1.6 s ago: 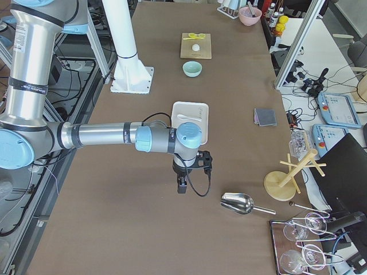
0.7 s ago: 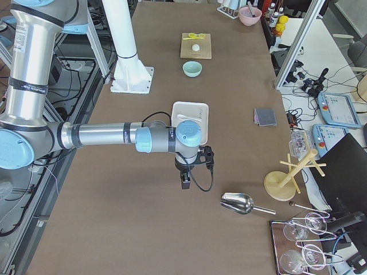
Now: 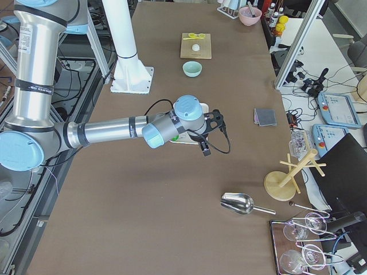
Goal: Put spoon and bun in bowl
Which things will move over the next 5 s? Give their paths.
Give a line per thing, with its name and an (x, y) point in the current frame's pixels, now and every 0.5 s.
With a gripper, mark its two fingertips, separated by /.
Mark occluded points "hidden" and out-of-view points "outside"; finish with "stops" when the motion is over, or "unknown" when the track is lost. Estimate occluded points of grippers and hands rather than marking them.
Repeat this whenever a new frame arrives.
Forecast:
white ceramic spoon: hidden hidden hidden (188, 117) (188, 117) (189, 112) (191, 101) (194, 76) (195, 69) stops
robot's left gripper: outside/(205, 1) (209, 0)/(203, 4) (209, 6)/(204, 9) stops
robot's right gripper: (200, 135)/(207, 152) (205, 110)/(208, 125) (201, 107)/(201, 119) (196, 112)/(195, 123) (195, 115)/(194, 123) (195, 117)/(195, 119) (199, 101)/(198, 103) (200, 78)/(198, 80) (200, 68)/(198, 69) (198, 69)/(196, 72) (202, 65)/(196, 72)

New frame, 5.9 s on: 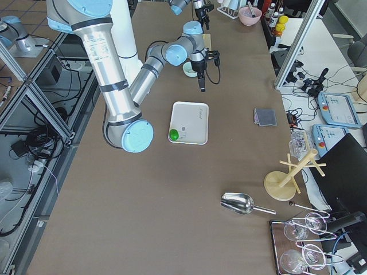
robot's left gripper: (208, 31)/(202, 35) (202, 42)/(196, 46) (199, 46)/(195, 50) (199, 47)/(198, 49) (199, 54)/(198, 55) (194, 63)/(193, 64) (195, 62)/(192, 63) (203, 49)/(199, 51) (209, 24)/(204, 27) (212, 1)/(206, 5) outside/(196, 3)
robot's right gripper: (202, 81)/(203, 92) (204, 90)/(207, 102) (205, 93)/(209, 104) (206, 93)/(209, 104) (206, 93)/(209, 105) (206, 93)/(209, 105) (206, 94)/(210, 106) (213, 101)/(217, 113) (212, 129)/(219, 144) (201, 157)/(210, 175) (197, 165)/(204, 184)

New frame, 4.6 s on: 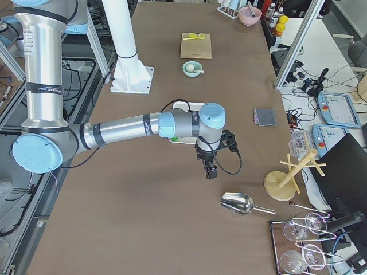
robot's left gripper: outside/(205, 3) outside/(195, 3) outside outside stops
robot's right gripper: (200, 160)/(208, 177) (197, 166)/(203, 184) (196, 166)/(202, 185) (196, 166)/(202, 185) (195, 165)/(202, 184) (195, 164)/(201, 183) stops

